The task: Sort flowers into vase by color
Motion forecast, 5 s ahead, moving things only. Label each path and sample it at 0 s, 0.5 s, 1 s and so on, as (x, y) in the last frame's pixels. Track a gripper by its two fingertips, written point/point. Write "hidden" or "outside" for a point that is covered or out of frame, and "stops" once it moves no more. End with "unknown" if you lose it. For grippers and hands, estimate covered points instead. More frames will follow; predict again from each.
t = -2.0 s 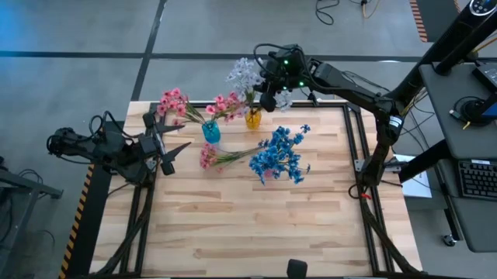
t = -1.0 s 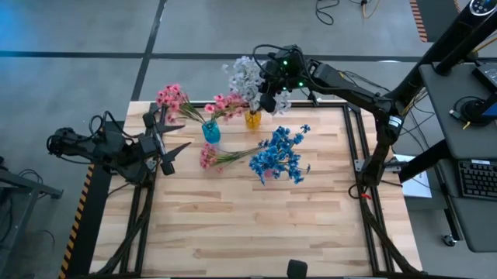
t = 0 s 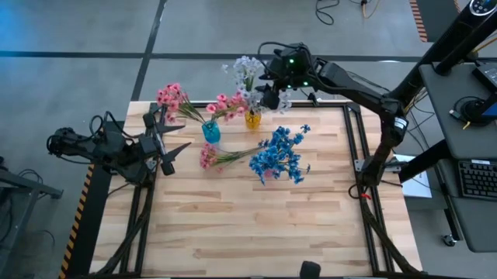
robot's left gripper: (186, 128)/(191, 142) (187, 129)/(193, 143) (195, 132)/(200, 147) (213, 154)/(214, 168) (232, 167)/(233, 180) (239, 164)/(242, 175) (238, 157)/(241, 167) (237, 154)/(240, 164) (235, 152)/(238, 163) (230, 152)/(232, 163) (230, 151)/(234, 162)
robot's right gripper: (255, 89)/(258, 80) (266, 86)/(270, 77) (275, 104)/(277, 95) (281, 118)/(282, 110) (281, 120)/(282, 112) (282, 123)/(283, 115) stops

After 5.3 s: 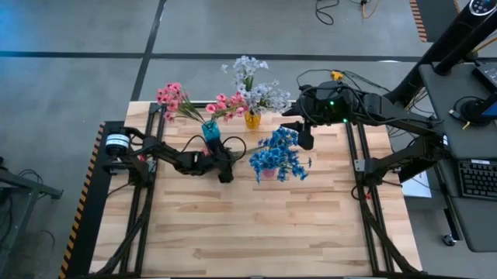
pink flower sprig: (224, 157) (224, 157) (224, 157) (223, 157) (223, 157) (222, 156) (222, 156) (222, 156) (222, 157) (217, 159) (209, 163)
robot's left gripper: (231, 149)/(234, 160) (231, 153)/(234, 159) (231, 154)/(233, 158) (228, 156)/(229, 159) (220, 157)/(221, 161) (224, 156)/(225, 161) (228, 150)/(232, 163) (230, 150)/(235, 162) (231, 152)/(233, 159) (231, 155)/(232, 157) (224, 158)/(224, 159)

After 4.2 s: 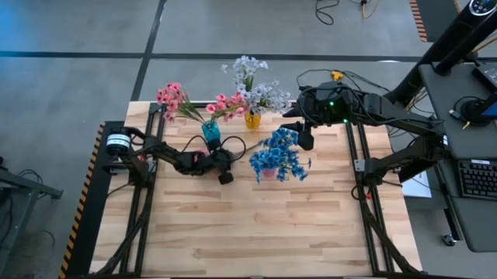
pink flower sprig: (222, 157) (214, 161) (206, 165) (197, 167) (185, 165) (179, 165) (177, 166) (176, 167) (172, 166) (176, 164) (179, 162)
robot's left gripper: (231, 154)/(233, 158) (230, 157)/(230, 158) (223, 160)/(223, 160) (215, 170)/(215, 170) (199, 166)/(199, 166) (194, 165)/(194, 166) (200, 170)/(200, 170) (198, 169)/(198, 169) (194, 169)/(194, 169) (201, 165)/(201, 165) (203, 164)/(203, 164)
robot's right gripper: (281, 125)/(282, 117) (282, 126)/(283, 118) (281, 126)/(283, 118) (276, 124)/(277, 115) (272, 128)/(273, 119) (265, 142)/(265, 131) (249, 157)/(249, 140) (235, 162)/(234, 145) (232, 166)/(230, 146) (232, 169)/(230, 150) (233, 166)/(231, 156)

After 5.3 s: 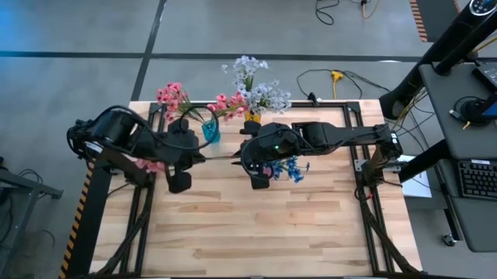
pink flower sprig: (180, 160) (191, 146) (202, 132) (214, 118) (217, 129) (221, 141) (224, 153) (215, 157) (206, 161) (200, 163) (197, 165)
robot's left gripper: (204, 159)/(204, 160) (206, 151)/(205, 164) (192, 117)/(195, 135) (183, 122)/(185, 141) (202, 155)/(201, 172) (225, 175)/(225, 190) (233, 167)/(234, 182) (244, 162)/(245, 178) (250, 161)/(251, 176) (253, 168)/(253, 169) (253, 168)/(253, 168)
robot's right gripper: (233, 164)/(232, 159) (235, 161)/(235, 161) (259, 130)/(259, 130) (264, 137)/(264, 137) (274, 143)/(274, 143) (278, 158)/(278, 158) (266, 167)/(266, 167) (248, 171)/(248, 171) (247, 172)/(247, 172) (247, 172)/(247, 172) (247, 176)/(246, 168)

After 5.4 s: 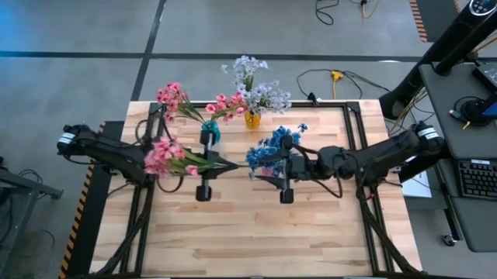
pink flower sprig: (184, 160) (171, 140) (176, 126) (180, 114) (182, 107) (184, 108) (187, 110) (192, 115) (193, 116) (193, 119) (193, 125)
robot's left gripper: (239, 167)/(239, 167) (212, 145)/(212, 145) (208, 128)/(208, 128) (206, 116)/(206, 116) (207, 111)/(207, 111) (208, 111)/(208, 111) (208, 112)/(209, 113) (204, 110)/(211, 118) (194, 111)/(204, 124) (181, 116)/(192, 128) (170, 116)/(180, 129)

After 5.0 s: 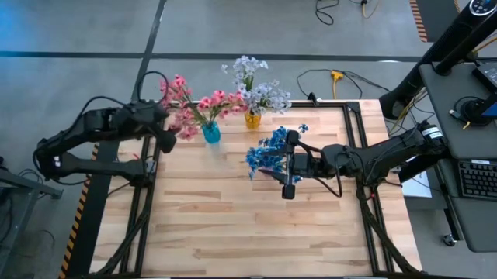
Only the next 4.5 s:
robot's left gripper: (170, 116)/(180, 129) (167, 114)/(174, 129) (177, 116)/(183, 131) (187, 124)/(193, 141) (175, 117)/(181, 135) (180, 177)/(174, 196) (192, 202)/(187, 219) (207, 182)/(206, 196) (195, 181)/(193, 188) (191, 174)/(191, 176)
robot's right gripper: (258, 168)/(260, 154) (265, 169)/(266, 155) (274, 159)/(275, 145) (281, 145)/(281, 133) (289, 141)/(290, 130) (293, 141)/(293, 130) (293, 141)/(293, 130) (294, 141)/(294, 129) (308, 147)/(307, 135) (320, 147)/(319, 136)

